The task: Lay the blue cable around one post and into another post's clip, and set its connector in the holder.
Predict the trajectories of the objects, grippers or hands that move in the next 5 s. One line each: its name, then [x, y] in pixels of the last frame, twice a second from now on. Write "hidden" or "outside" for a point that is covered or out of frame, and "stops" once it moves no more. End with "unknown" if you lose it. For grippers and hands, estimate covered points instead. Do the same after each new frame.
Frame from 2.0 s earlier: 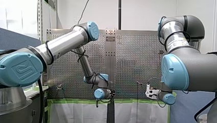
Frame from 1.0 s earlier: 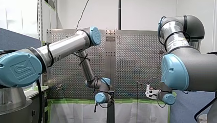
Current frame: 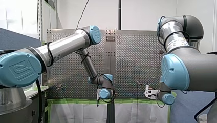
thin blue cable: [89, 67] [89, 67] [89, 67] [89, 67] [89, 67] [89, 67] [90, 67] [92, 67] [93, 67] [95, 67] [96, 67]
robot's left gripper: [113, 92] [111, 92] [111, 92] [111, 92] [111, 92] [112, 92] [113, 92] [119, 90] [122, 91] [123, 90] [128, 87]
robot's right gripper: [151, 91] [151, 92] [151, 91] [151, 91] [151, 91] [151, 91] [152, 91] [155, 90] [159, 86] [162, 85] [163, 83]

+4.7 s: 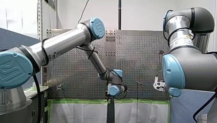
robot's left gripper: [126, 88] [129, 86] [129, 85] [129, 84] [127, 84] [127, 84] [126, 85] [127, 86] [129, 87] [133, 88] [131, 87]
robot's right gripper: [162, 84] [164, 83] [166, 82] stops

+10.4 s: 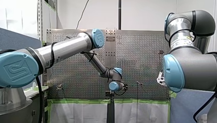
thin blue cable: [96, 69] [96, 69] [97, 68] [97, 68] [97, 69] [97, 69] [97, 67] [98, 65] [100, 62] [100, 62] [99, 65]
robot's left gripper: [127, 87] [127, 87] [131, 88] [133, 87] [132, 88] [132, 88] [128, 85] [127, 77] [122, 70] [116, 65] [112, 61]
robot's right gripper: [166, 79] [165, 79] [164, 79] [164, 80] [164, 80] [163, 80] [163, 80] [162, 80] stops

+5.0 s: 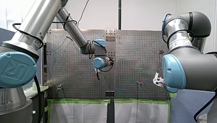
thin blue cable: [99, 65] [97, 66] [96, 68] [95, 69] [95, 68] [96, 67] [97, 66] [97, 66] [98, 64] [99, 64] [100, 63]
robot's left gripper: [112, 61] [107, 57] [101, 57] [97, 65] [91, 69] [90, 72] [90, 75] [90, 75] [90, 75] stops
robot's right gripper: [161, 80] [160, 80] [160, 80] [160, 80] [161, 80] [161, 79] [159, 72] [152, 65] [151, 59] [153, 56] [154, 52]

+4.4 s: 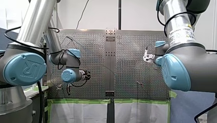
thin blue cable: [99, 64] [100, 63] [101, 63] [102, 63] [103, 64] stops
robot's left gripper: [89, 75] [88, 76] [88, 76] [88, 76] [88, 76] [87, 77] [87, 78] [86, 78] [84, 79] stops
robot's right gripper: [152, 57] [154, 53] [157, 50] [162, 49] [166, 50] [166, 52] [166, 51] [164, 52] [164, 51] [163, 53] [162, 53]

